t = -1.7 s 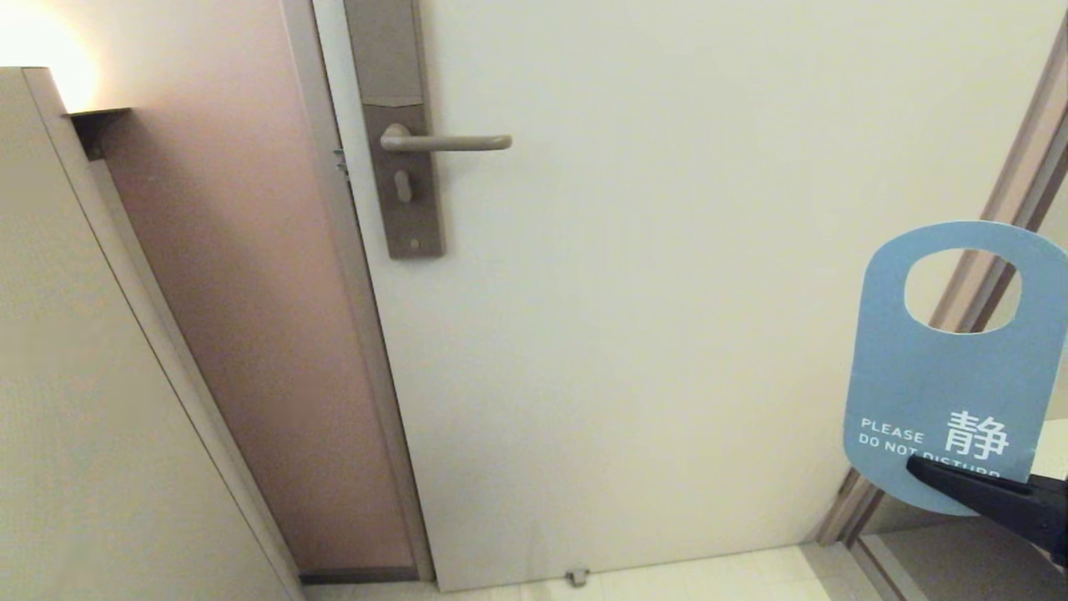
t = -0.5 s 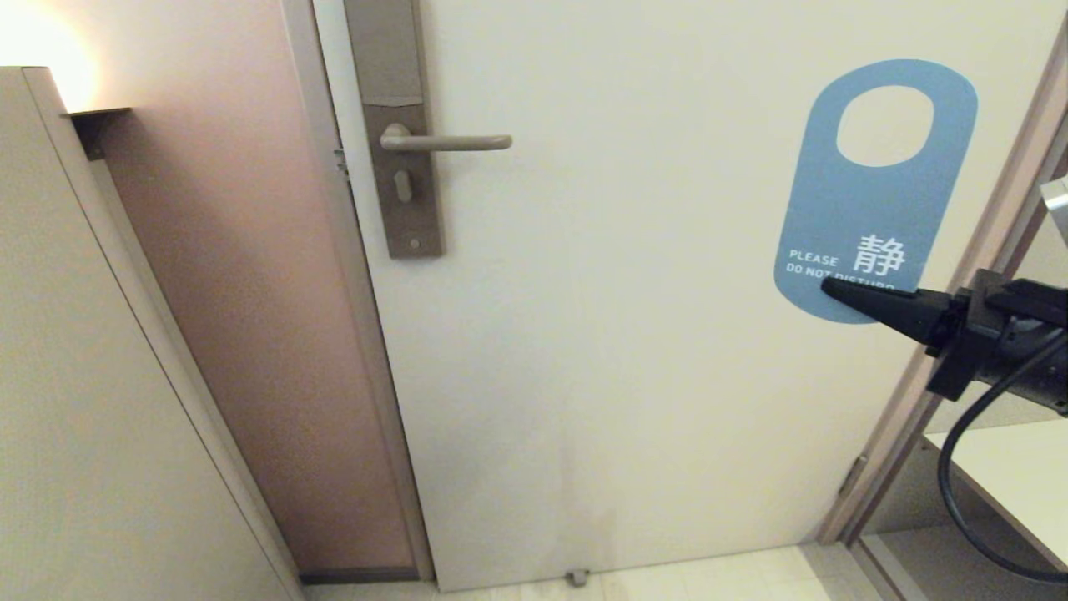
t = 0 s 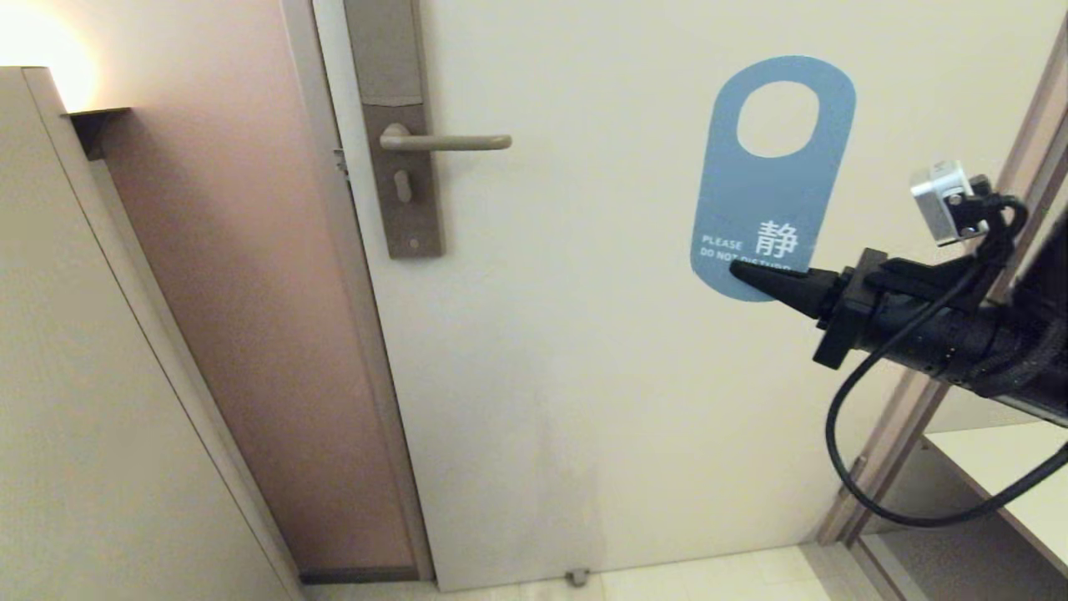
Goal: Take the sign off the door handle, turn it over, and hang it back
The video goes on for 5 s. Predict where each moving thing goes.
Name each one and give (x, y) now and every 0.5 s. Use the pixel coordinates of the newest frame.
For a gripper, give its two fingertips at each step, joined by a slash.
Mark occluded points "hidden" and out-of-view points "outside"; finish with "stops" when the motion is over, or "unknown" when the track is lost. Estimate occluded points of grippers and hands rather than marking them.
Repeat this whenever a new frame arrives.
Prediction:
blue and white door hanger sign: (773, 180) (644, 179) (589, 159) (577, 174) (580, 174) (561, 165) (546, 175) (536, 188) (524, 197) (504, 207) (501, 212)
robot's right gripper: (733, 265)/(734, 264) (625, 254)/(626, 253) (568, 223)/(569, 223) (565, 230)/(566, 230) (567, 229)/(568, 229) (542, 212)/(543, 211) (535, 227)/(537, 226) (530, 241)/(531, 241) (520, 244)/(522, 244) (490, 254)/(491, 254) (487, 259)/(489, 258)

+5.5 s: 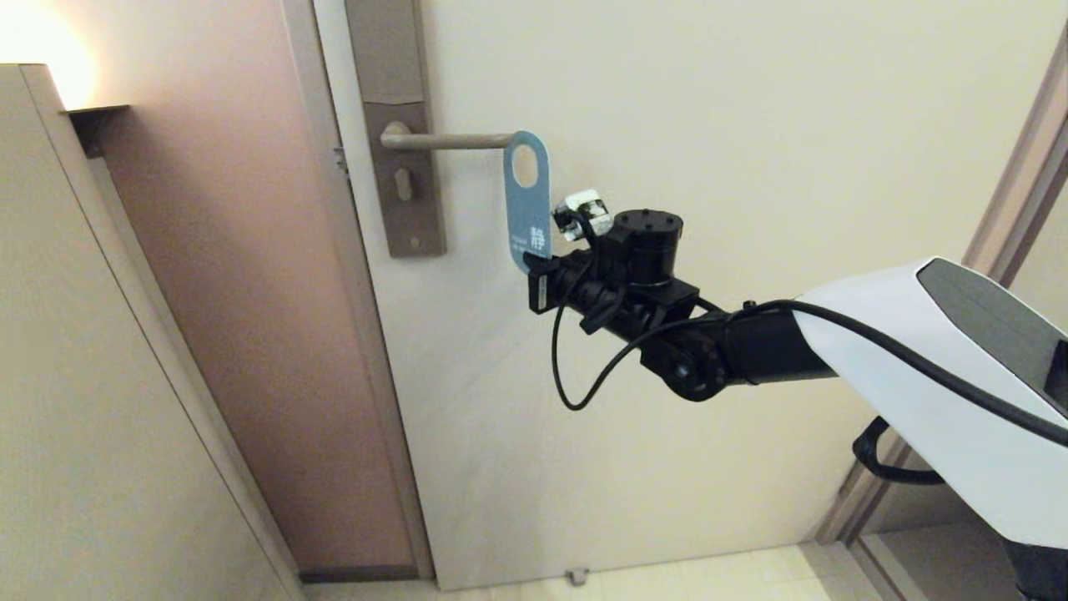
blue and white door hanger sign: (527, 204) (532, 184) (521, 173) (485, 179) (468, 188) (454, 198) stops
robot's right gripper: (527, 250)/(528, 250) (534, 231)/(536, 230) (516, 224)/(518, 224) (484, 233)/(486, 233) (459, 244)/(461, 243) (450, 248)/(469, 241) (437, 264)/(490, 243) (460, 260)/(526, 234) (483, 246)/(526, 230) (517, 236)/(519, 236) (498, 241)/(500, 241)

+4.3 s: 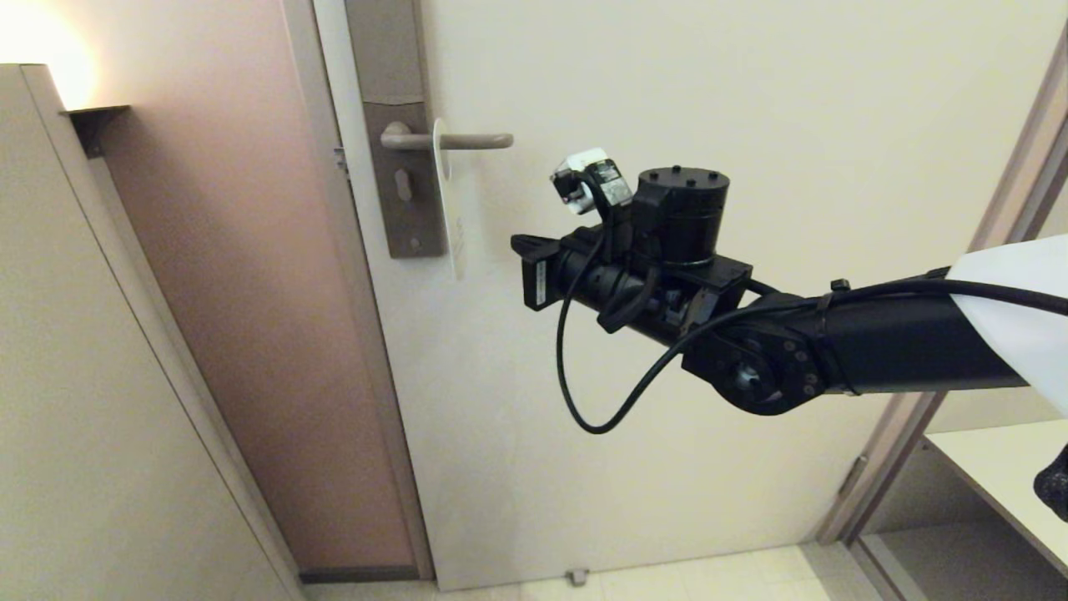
robot's right gripper: (513, 235)/(516, 234) (511, 248)/(513, 247) (470, 236)/(472, 236) (447, 221)/(448, 220) (433, 205)/(434, 205) (404, 206)/(406, 205) (416, 220)/(418, 219) (444, 234)/(446, 234) (600, 180)/(602, 179) (870, 142)/(872, 142) (947, 270)/(949, 270)

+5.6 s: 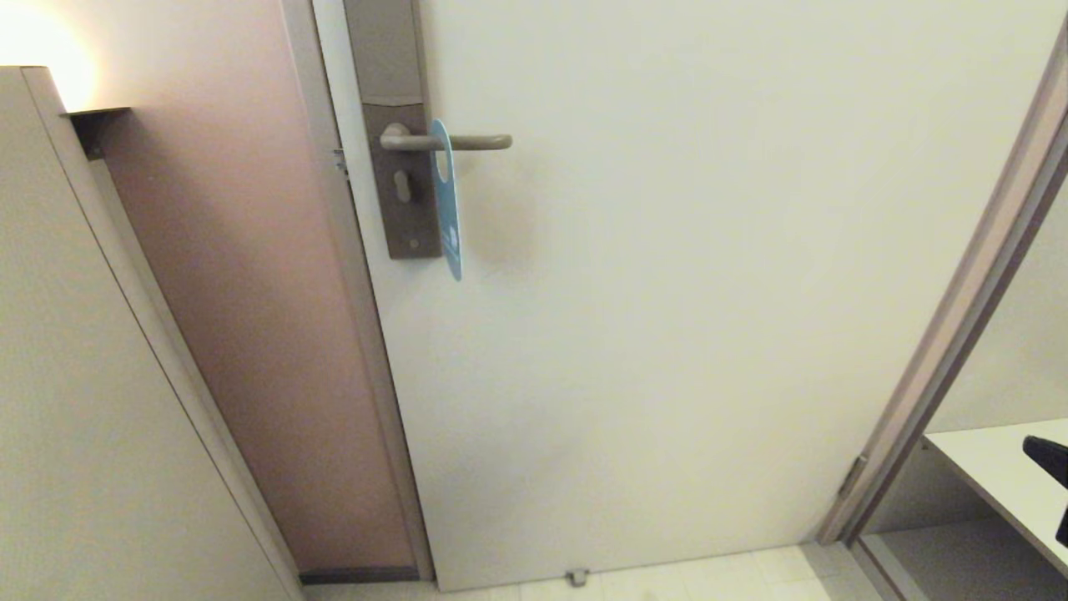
robot's right gripper: (1030, 436)/(1032, 436) outside outside outside outside outside stops

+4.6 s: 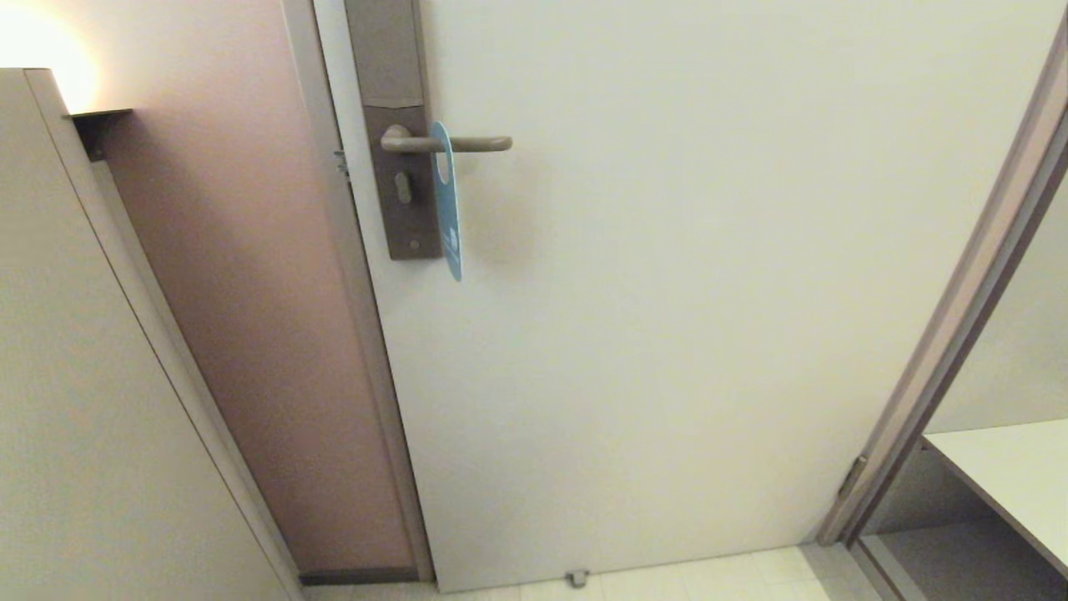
blue and white door hanger sign: (447, 200) (465, 200) (483, 200) (499, 200) stops
robot's right gripper: outside outside outside outside outside outside outside outside outside (898, 311)/(899, 311) (772, 318)/(773, 317)

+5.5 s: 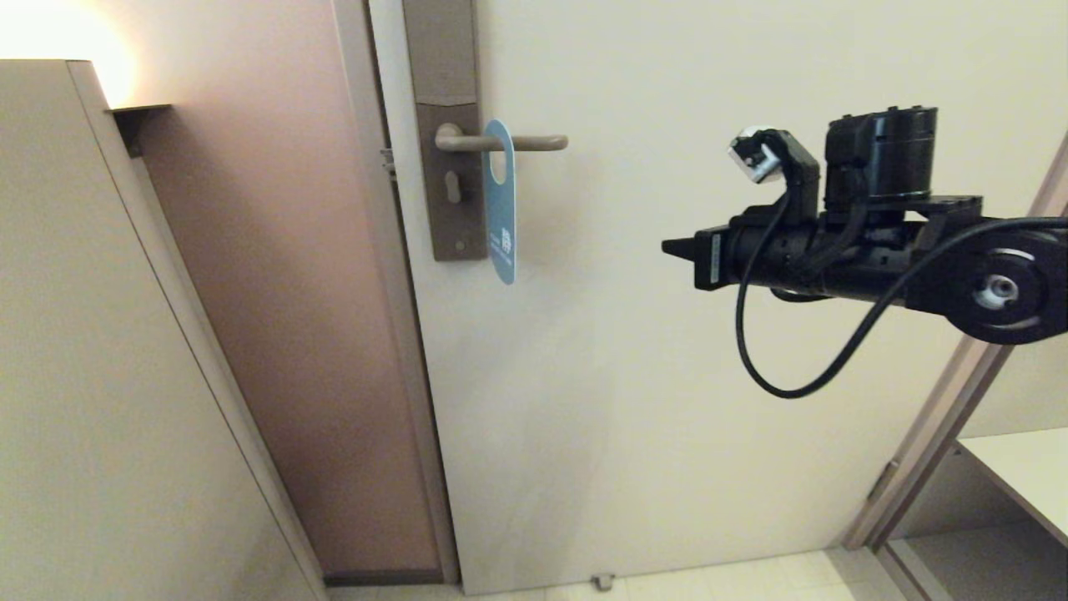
blue and white door hanger sign: (501, 202) (501, 202) (501, 202) (500, 201) (495, 200) (489, 200) (482, 200) (473, 200) (458, 200) stops
robot's right gripper: (666, 241)/(667, 240) (599, 214)/(601, 213) (560, 193)/(561, 193) (525, 185)/(526, 185) (497, 169)/(498, 169) (494, 190)/(495, 189) (485, 191)/(487, 191) (474, 190)/(475, 190) (457, 207)/(459, 207) (442, 179)/(444, 178) (408, 187)/(410, 187)

